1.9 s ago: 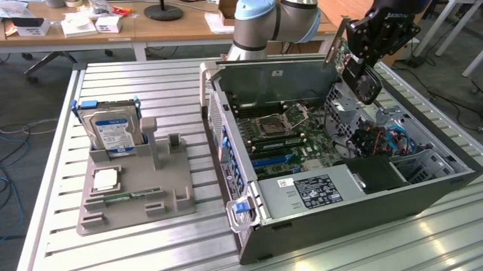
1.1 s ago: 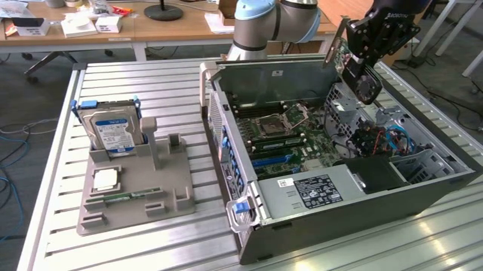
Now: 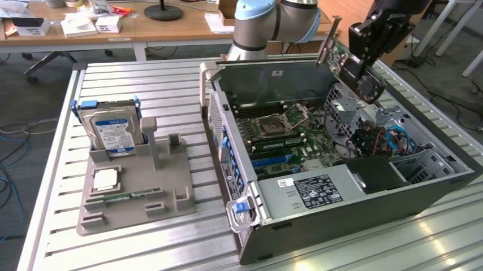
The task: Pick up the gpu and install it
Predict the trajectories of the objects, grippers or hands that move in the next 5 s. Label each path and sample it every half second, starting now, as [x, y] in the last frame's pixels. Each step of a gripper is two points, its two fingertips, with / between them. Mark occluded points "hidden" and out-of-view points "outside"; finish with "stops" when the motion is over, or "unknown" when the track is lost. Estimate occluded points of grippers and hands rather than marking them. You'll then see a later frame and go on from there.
graphics card with black cooler: [352, 67] [351, 67] [350, 67] [348, 68] [347, 68] [346, 68] [345, 69] [345, 70] stops

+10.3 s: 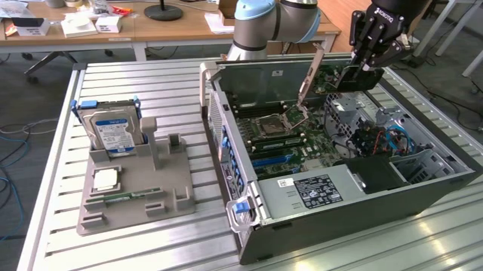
graphics card with black cooler: [341, 77] [341, 77] [341, 77] [341, 77] [340, 77] [338, 77] [336, 78] [334, 78] [331, 79] [327, 79] [324, 80]
black two-finger gripper: [361, 73]/[356, 68] [361, 73]/[356, 68] [361, 73]/[356, 68] [361, 73]/[356, 68] [360, 73]/[355, 68] [358, 74]/[353, 68] [356, 74]/[351, 69] [354, 74]/[348, 69] [350, 75]/[345, 70] [346, 76]/[341, 70] [342, 76]/[338, 71]

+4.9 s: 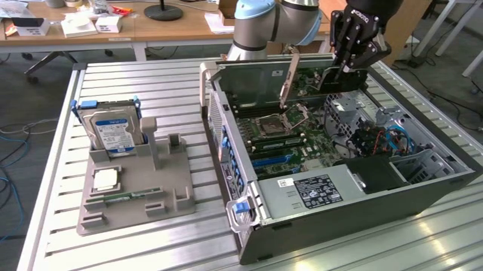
graphics card with black cooler: [324, 80] [323, 82] [322, 84] [322, 85] [319, 86] [316, 87] [313, 88] [312, 90] [312, 92] [311, 94] [310, 97]
black two-finger gripper: [343, 76]/[338, 71] [342, 78]/[337, 72] [341, 79]/[337, 74] [341, 81]/[336, 75] [338, 82]/[334, 77] [334, 83]/[330, 78] [331, 84]/[327, 79] [330, 86]/[326, 81] [330, 88]/[325, 83] [329, 90]/[324, 85] [328, 92]/[323, 87]

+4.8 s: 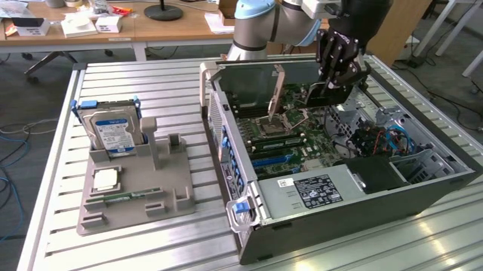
graphics card with black cooler: [311, 96] [310, 99] [308, 102] [307, 104] [306, 106] [306, 107] [305, 107] [304, 107] [304, 109] stops
black two-finger gripper: [328, 91]/[324, 86] [327, 94]/[322, 89] [326, 97]/[321, 92] [324, 100]/[320, 95] [323, 102]/[319, 97] [322, 103]/[318, 98] [321, 104]/[317, 99] [321, 104]/[316, 99] [320, 106]/[316, 100] stops

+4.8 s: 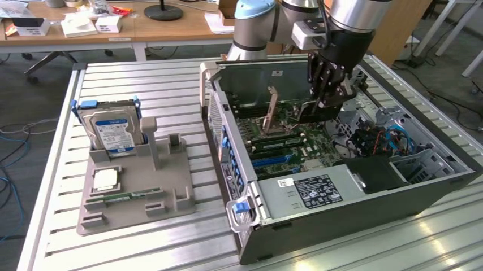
graphics card with black cooler: [303, 111] [301, 112] [300, 114] [299, 116] [298, 118] stops
black two-finger gripper: [319, 108]/[315, 103] [318, 109]/[313, 104] [316, 111]/[312, 106] [315, 113]/[311, 108] [313, 116]/[310, 111] [313, 117]/[309, 112] stops

